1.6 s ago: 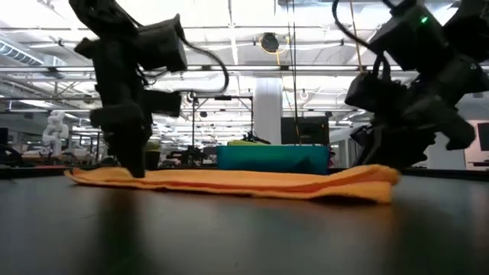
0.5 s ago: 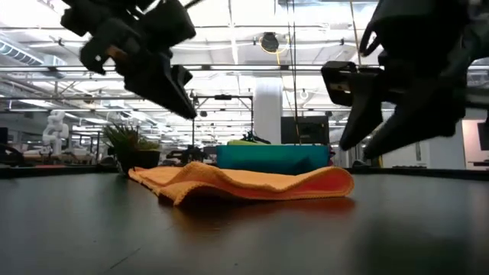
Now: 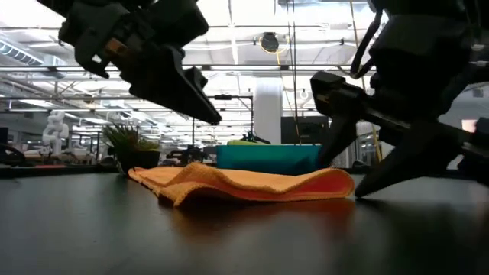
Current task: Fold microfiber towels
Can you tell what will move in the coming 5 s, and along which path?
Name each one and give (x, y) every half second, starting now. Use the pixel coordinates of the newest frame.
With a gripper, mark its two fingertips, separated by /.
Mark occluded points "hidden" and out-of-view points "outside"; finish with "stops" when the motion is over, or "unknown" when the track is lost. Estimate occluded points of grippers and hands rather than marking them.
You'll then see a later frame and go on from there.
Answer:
orange microfiber towel: (237, 183) (229, 171) (221, 159) (214, 147) (216, 149) (218, 153) (218, 152) (217, 147) (214, 125) (202, 86) (154, 83)
left gripper: (216, 125)/(221, 118) (211, 127)/(216, 121) (201, 125)/(208, 117) (179, 120)/(190, 101) (183, 151)/(190, 123) (208, 158)/(205, 144) (208, 158)/(203, 148) (203, 153)/(200, 143) (200, 98)/(196, 91) (195, 2)/(191, 0) outside
right gripper: (357, 196)/(317, 170) (314, 154)/(299, 135) (274, 120)/(280, 108) (256, 119)/(261, 110) (255, 122)/(260, 114) (258, 130)/(262, 121) (273, 139)/(273, 126) (278, 137)/(277, 120) (270, 82)/(271, 72) (271, 0)/(273, 0) outside

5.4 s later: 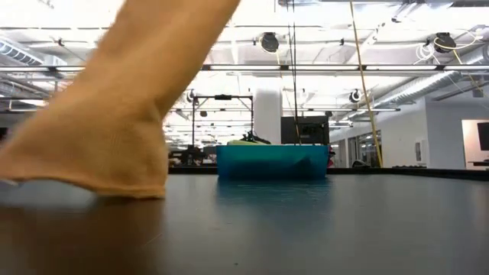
orange microfiber towel: (122, 95) (175, 88) (211, 80) (222, 78) (214, 84) (206, 91) (194, 103) (176, 121) (167, 147) (154, 166) (150, 169)
left gripper: outside outside outside outside outside outside (154, 17)/(151, 16) (127, 60)/(128, 55) (112, 115)/(115, 109) (121, 154)/(123, 150) (141, 160)/(143, 155)
right gripper: outside outside outside outside outside outside (295, 12)/(298, 11) (268, 42)/(272, 38) (231, 84)/(235, 79) (214, 130)/(218, 126) (218, 146)/(222, 143)

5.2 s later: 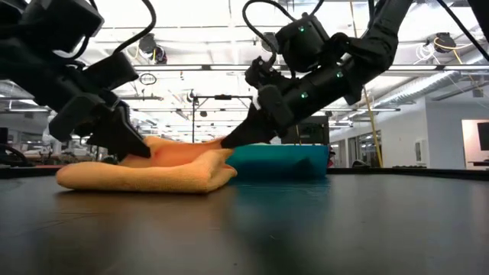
left gripper: (148, 157)/(151, 152) (155, 157)/(157, 153) (154, 142)/(156, 138) (154, 125)/(158, 119) (162, 101)/(166, 89) (161, 83)/(164, 68) (163, 75)/(164, 58) (169, 74)/(168, 58) (166, 72)/(165, 55) (158, 84)/(159, 70) (147, 108)/(151, 98)
right gripper: (221, 145)/(224, 141) (227, 152)/(230, 148) (226, 137)/(229, 134) (234, 134)/(232, 129) (225, 118)/(223, 112) (221, 108)/(218, 101) (221, 102)/(218, 93) (221, 96)/(219, 85) (221, 82)/(221, 68) (215, 105)/(215, 88) (205, 158)/(204, 137)

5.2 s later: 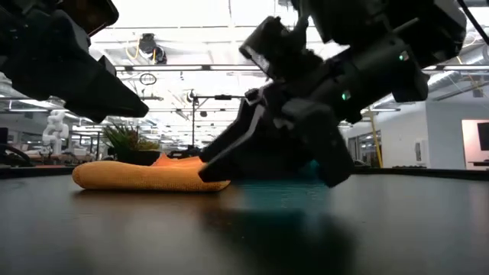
orange microfiber towel: (158, 174) (158, 174) (161, 172) (167, 166) (173, 160) (178, 156) (179, 154) (176, 154) (173, 154) (170, 154) (186, 153)
left gripper: (143, 117)/(148, 109) (148, 118)/(153, 110) (147, 128)/(155, 118) (137, 154)/(150, 137) (128, 170)/(144, 149) (122, 171)/(137, 148) (123, 174)/(137, 147) (128, 176)/(142, 145) (134, 172)/(141, 150) (141, 167)/(139, 154) (163, 160)/(161, 150)
right gripper: (201, 179)/(200, 157) (203, 183)/(207, 168) (203, 177)/(209, 167) (199, 157)/(204, 148) (196, 139)/(200, 131) (193, 123)/(199, 116) (194, 118)/(199, 111) (196, 122)/(201, 114) (202, 117)/(203, 107) (209, 112)/(206, 101) (197, 116)/(207, 109)

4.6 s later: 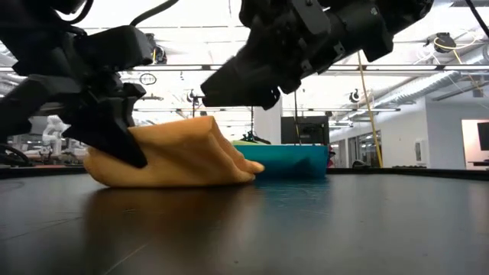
orange microfiber towel: (172, 156) (189, 152) (196, 131) (228, 95) (249, 87) (259, 97) (266, 105) (264, 89) (261, 92) (259, 96) (263, 103)
left gripper: (144, 167)/(142, 155) (168, 158)/(166, 148) (188, 106)/(185, 99) (216, 69)/(214, 63) (235, 62)/(233, 58) (245, 73)/(243, 68) (253, 80)/(251, 75) (253, 62)/(250, 57) (250, 64)/(248, 59) (248, 66)/(246, 61) (248, 74)/(245, 69)
right gripper: (204, 104)/(202, 87) (196, 118)/(208, 115) (213, 119)/(218, 112) (239, 72)/(243, 67) (257, 61)/(260, 57) (266, 72)/(269, 67) (274, 82)/(276, 76) (268, 55)/(271, 51) (269, 62)/(272, 58) (270, 68)/(273, 64) (274, 72)/(276, 68)

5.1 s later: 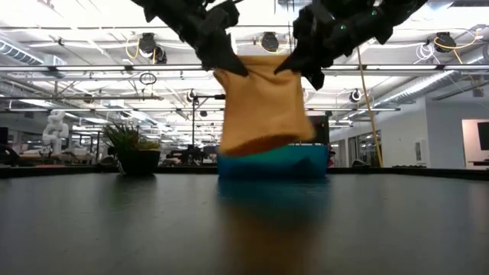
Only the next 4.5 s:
orange microfiber towel: (264, 105) (265, 128) (264, 130) (266, 130) (269, 138) (274, 141) stops
left gripper: (248, 76)/(245, 70) (254, 102)/(251, 97) (253, 112)/(251, 107) (252, 119)/(250, 115) (248, 131)/(246, 123) (243, 122)/(244, 103) (239, 75)/(233, 53) (232, 48)/(230, 38) (227, 40)/(227, 34) (226, 42)/(226, 35)
right gripper: (274, 73)/(277, 69) (278, 107)/(280, 103) (275, 115)/(278, 112) (280, 119)/(283, 116) (287, 129)/(290, 120) (292, 125)/(293, 102) (306, 90)/(311, 68) (339, 73)/(336, 64) (399, 102)/(382, 78) (466, 149)/(453, 123)

